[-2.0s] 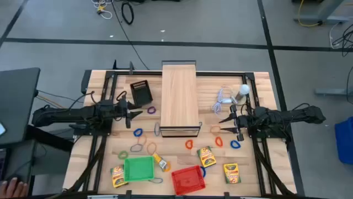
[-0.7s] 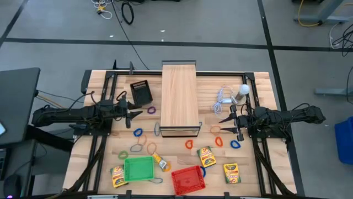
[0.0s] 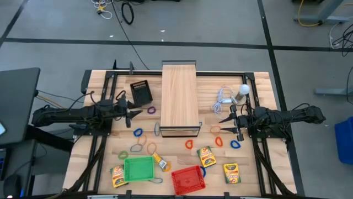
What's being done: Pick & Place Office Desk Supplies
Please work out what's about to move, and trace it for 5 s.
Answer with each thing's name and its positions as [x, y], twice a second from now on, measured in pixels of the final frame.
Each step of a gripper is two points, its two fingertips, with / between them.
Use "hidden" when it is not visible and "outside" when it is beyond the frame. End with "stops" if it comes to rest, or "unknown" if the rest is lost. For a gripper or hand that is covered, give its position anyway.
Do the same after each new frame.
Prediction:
robot's left gripper: [142, 106]/[143, 110] [139, 98]/[142, 103] [140, 100]/[142, 104] [140, 99]/[142, 103] [141, 99]/[142, 103] [147, 114]/[146, 119] stops
robot's right gripper: [220, 129]/[219, 123] [220, 129]/[219, 123] [226, 121]/[225, 114] [224, 121]/[223, 114] [217, 125]/[216, 119] [206, 136]/[205, 130] [221, 144]/[221, 140] [220, 150]/[219, 142] [218, 152]/[217, 146] [220, 152]/[219, 145] [221, 149]/[221, 142]

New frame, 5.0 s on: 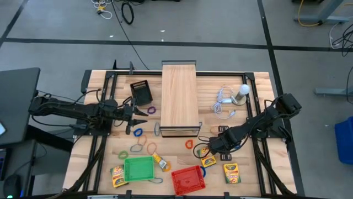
robot's right gripper: [221, 149]/[221, 142] [220, 145]/[220, 143] [220, 147]/[220, 146] [216, 148]/[216, 148] [210, 154]/[210, 154] [201, 167]/[201, 167] [195, 175]/[195, 175] [195, 175]/[193, 171] [191, 173]/[188, 167] [192, 166]/[189, 159] [213, 144]/[211, 137]

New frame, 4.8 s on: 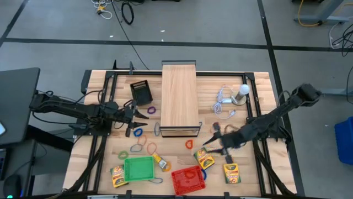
blue hair tie: [138, 132] [138, 132] [138, 132] hidden hidden hidden hidden hidden [143, 135] [154, 138] [174, 139]
robot's left gripper: [149, 119]/[148, 124] [145, 125]/[144, 130] [140, 126]/[141, 131] [140, 129]/[140, 134] [141, 130]/[141, 133] [141, 130]/[141, 130] [143, 129]/[144, 130] [143, 130]/[143, 131] [141, 133]/[141, 133] [152, 137]/[152, 137] [173, 135]/[173, 136]
robot's right gripper: [206, 151]/[204, 144] [214, 142]/[213, 136] [214, 142]/[212, 136] [214, 142]/[212, 136] [214, 142]/[212, 136] [214, 142]/[212, 136] [214, 141]/[212, 135] [214, 141]/[212, 135] [214, 141]/[212, 135] [214, 142]/[212, 135] [211, 141]/[210, 133]

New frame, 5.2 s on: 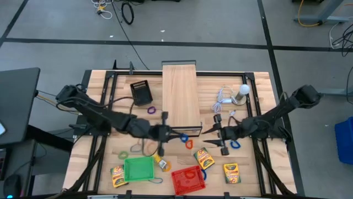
blue hair tie: [184, 138] [190, 129] [193, 126] [193, 126] [192, 127] [191, 129] [194, 148] [190, 172] [191, 178] stops
robot's left gripper: [183, 134]/[183, 135] [190, 125]/[190, 126] [191, 122]/[191, 122] [192, 123]/[192, 123] [192, 128]/[191, 130] [186, 124]/[185, 130] [174, 131]/[172, 136] [169, 132]/[168, 137] [167, 137]/[165, 141] [165, 144]/[163, 149] [150, 126]/[149, 131]
robot's right gripper: [202, 141]/[201, 134] [196, 134]/[196, 127] [195, 131]/[195, 124] [194, 128]/[194, 122] [194, 125]/[194, 125] [194, 130]/[194, 129] [197, 150]/[197, 150] [193, 173]/[193, 172] [195, 180]/[193, 175] stops

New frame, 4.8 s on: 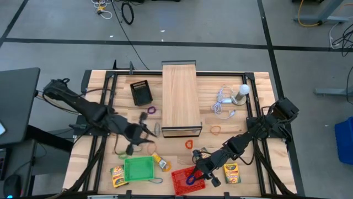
purple hair tie: [152, 110] [152, 110] [152, 110] hidden hidden hidden hidden hidden hidden [149, 129] [149, 132]
robot's left gripper: [156, 136]/[154, 141] [146, 120]/[146, 124] [148, 119]/[149, 123] [151, 114]/[152, 117] [153, 112]/[154, 118] [151, 109]/[152, 116] [151, 110]/[152, 113] [152, 117]/[152, 117] [148, 127]/[148, 127] [148, 133]/[148, 133] [148, 137]/[148, 137]
robot's right gripper: [194, 181]/[191, 176] [191, 179]/[188, 173] [191, 176]/[188, 170] [193, 173]/[190, 167] [194, 172]/[191, 167] [194, 172]/[191, 167] [194, 172]/[191, 167] [194, 172]/[191, 167] [194, 172]/[191, 167] [192, 172]/[190, 166] [188, 164]/[186, 158]

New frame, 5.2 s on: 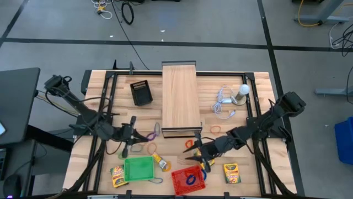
purple hair tie: [151, 136] [160, 142] [169, 145] [178, 144] [178, 145] [178, 149] [184, 162] [188, 170] [192, 177] stops
robot's left gripper: [149, 140]/[149, 141] [158, 146]/[158, 146] [166, 148]/[166, 148] [175, 147]/[174, 147] [174, 148]/[174, 148] [171, 146]/[170, 149] [165, 142]/[163, 145] stops
robot's right gripper: [184, 157]/[183, 151] [180, 148]/[177, 137] [179, 147]/[177, 136] [179, 152]/[176, 142] [178, 145]/[178, 144] [179, 148]/[179, 148] [186, 163]/[186, 163] [189, 175]/[189, 175] [192, 179]/[190, 174] [191, 179]/[188, 173] [207, 157]/[205, 152]

